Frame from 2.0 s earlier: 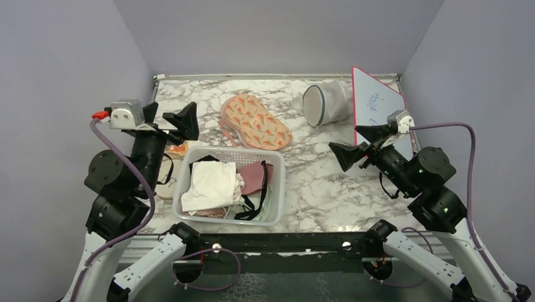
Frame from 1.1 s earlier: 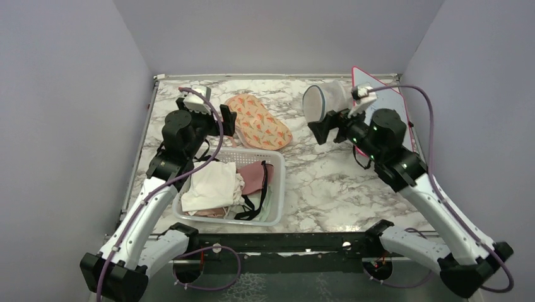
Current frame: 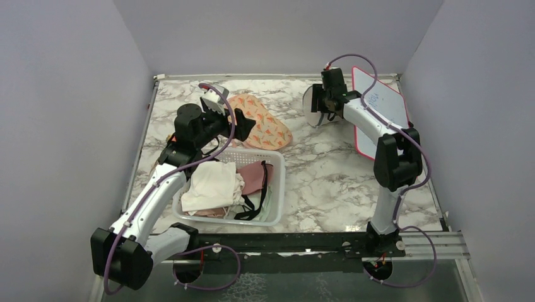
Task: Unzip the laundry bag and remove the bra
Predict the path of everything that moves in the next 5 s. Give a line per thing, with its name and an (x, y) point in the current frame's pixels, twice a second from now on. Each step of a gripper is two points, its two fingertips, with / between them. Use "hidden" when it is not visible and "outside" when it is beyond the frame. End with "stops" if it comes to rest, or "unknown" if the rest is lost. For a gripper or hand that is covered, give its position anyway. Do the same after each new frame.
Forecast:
white mesh laundry bag: (326, 105) (322, 111) (313, 135) (313, 156) (315, 154) (316, 154) (316, 167) (319, 172) (316, 178) stops
robot's left gripper: (232, 110)/(255, 120) (236, 111)/(258, 122) (252, 120)/(271, 132) (291, 166)/(297, 194) (304, 174)/(301, 191) (306, 171)/(306, 174) (306, 164)/(307, 166) (312, 164)/(313, 166) (315, 169)/(316, 171) stops
robot's right gripper: (314, 108)/(328, 108) (311, 119)/(314, 119) (316, 137)/(317, 137) (319, 158)/(320, 158) (321, 155)/(322, 155) (321, 155)/(322, 155) (319, 147)/(336, 142) (326, 169)/(338, 149) (322, 181)/(327, 163) (319, 176)/(321, 166) (319, 170)/(321, 165)

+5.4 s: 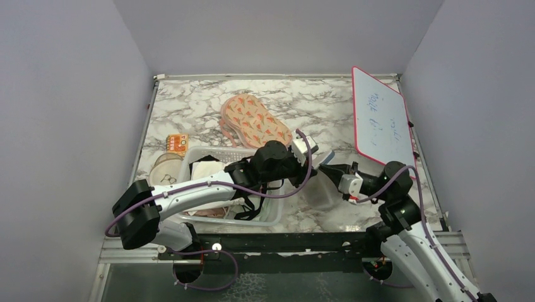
white mesh laundry bag: (316, 179) (316, 177) (317, 173) (316, 171) (312, 168) (313, 170) (313, 170) (310, 172) (308, 166) (311, 170) (314, 174)
robot's left gripper: (317, 171)/(317, 173) (315, 169)/(316, 170) (310, 165)/(311, 167) (305, 164)/(307, 166) (308, 157)/(318, 174) (311, 157)/(315, 161) (310, 159)/(311, 161) (306, 162)/(307, 164) (302, 155)/(313, 169) (311, 151)/(324, 168) (314, 164)/(315, 165)
robot's right gripper: (319, 167)/(320, 164) (321, 160)/(322, 159) (327, 148)/(328, 147) (322, 143)/(323, 142) (314, 149)/(315, 149) (311, 152)/(311, 152) (310, 148)/(311, 148) (319, 143)/(319, 143) (317, 144)/(317, 143) (313, 147)/(313, 147) (314, 150)/(314, 150)

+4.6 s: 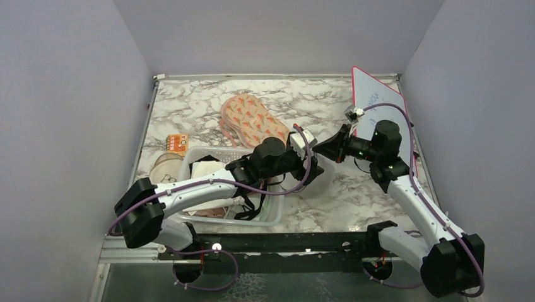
white mesh laundry bag: (312, 170) (314, 175) (319, 176) (326, 169) (329, 165) (323, 170) (315, 179) (318, 172) stops
robot's left gripper: (312, 154)/(324, 169) (314, 164)/(315, 165) (314, 164)/(315, 165) (315, 164)/(317, 167) (312, 160)/(321, 178) (312, 162)/(316, 171) (315, 164)/(316, 166) (311, 162)/(312, 163) (312, 162)/(313, 164) (309, 160)/(314, 168) (309, 150)/(323, 174)
robot's right gripper: (313, 148)/(313, 147) (314, 150)/(315, 149) (321, 143)/(322, 143) (327, 139)/(328, 138) (322, 150)/(322, 150) (316, 156)/(317, 156) (316, 158)/(316, 157) (324, 147)/(324, 147) (323, 142)/(323, 141) (321, 145)/(322, 144) (320, 149)/(320, 148)

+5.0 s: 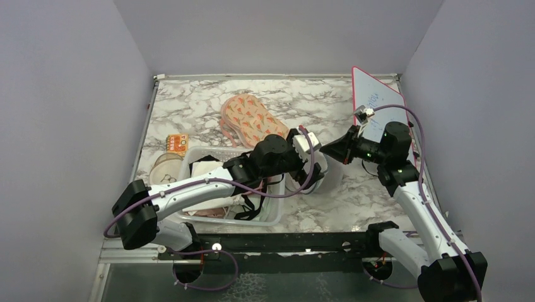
robot's left gripper: (309, 150)/(323, 174) (309, 149)/(324, 172) (314, 145)/(328, 165) (318, 150)/(324, 156) (313, 157)/(314, 158) (308, 156)/(309, 158) (310, 157)/(310, 158) (306, 142)/(306, 143) (298, 135)/(299, 135) (292, 132)/(294, 133) (270, 123)/(292, 135)
robot's right gripper: (320, 149)/(320, 148) (320, 149)/(321, 149) (321, 144)/(322, 144) (321, 145)/(322, 145) (322, 145)/(322, 145) (321, 141)/(322, 141) (312, 146)/(313, 146) (325, 132)/(335, 127) (312, 163)/(320, 159) (309, 171)/(321, 168) (310, 168)/(322, 163)

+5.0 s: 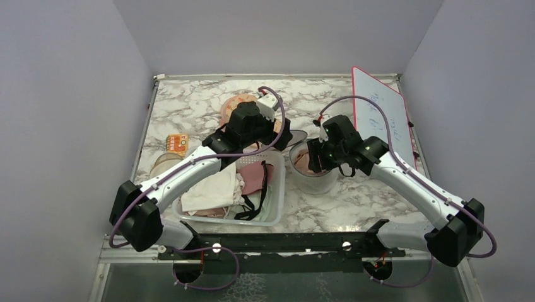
robot's left gripper: (270, 123)/(292, 135) (263, 116)/(286, 130) (243, 108)/(270, 119) (243, 108)/(270, 119) (245, 109)/(272, 121) stops
robot's right gripper: (310, 166)/(322, 162) (288, 153)/(298, 149) (279, 123)/(296, 120) (295, 149)/(311, 141) (307, 161)/(324, 153) (308, 173)/(323, 165) (316, 162)/(317, 162) (315, 147)/(316, 147) (317, 134)/(318, 134) (295, 152)/(312, 152) (302, 145)/(319, 149)

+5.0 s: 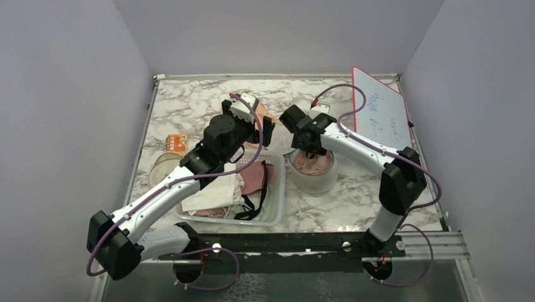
pink satin bra: (312, 163) (310, 163) (316, 166) (315, 165) (307, 156) (297, 147) (278, 162) (258, 196) (256, 203) stops
robot's left gripper: (248, 111)/(274, 123) (248, 111)/(274, 123) (248, 112)/(274, 123) (248, 112)/(274, 123) (248, 112)/(274, 123) (241, 108)/(269, 119) (185, 106)/(218, 103) (178, 107)/(211, 102) (182, 106)/(215, 102) (183, 107)/(216, 103) (187, 107)/(219, 105)
robot's right gripper: (302, 145)/(319, 150) (300, 149)/(314, 152) (310, 148)/(313, 149) (314, 146)/(315, 146) (312, 134)/(314, 134) (310, 129)/(311, 128) (263, 152)/(263, 151) (254, 182)/(253, 181) (239, 196)/(239, 195) (243, 199)/(244, 198) (238, 197)/(249, 184)

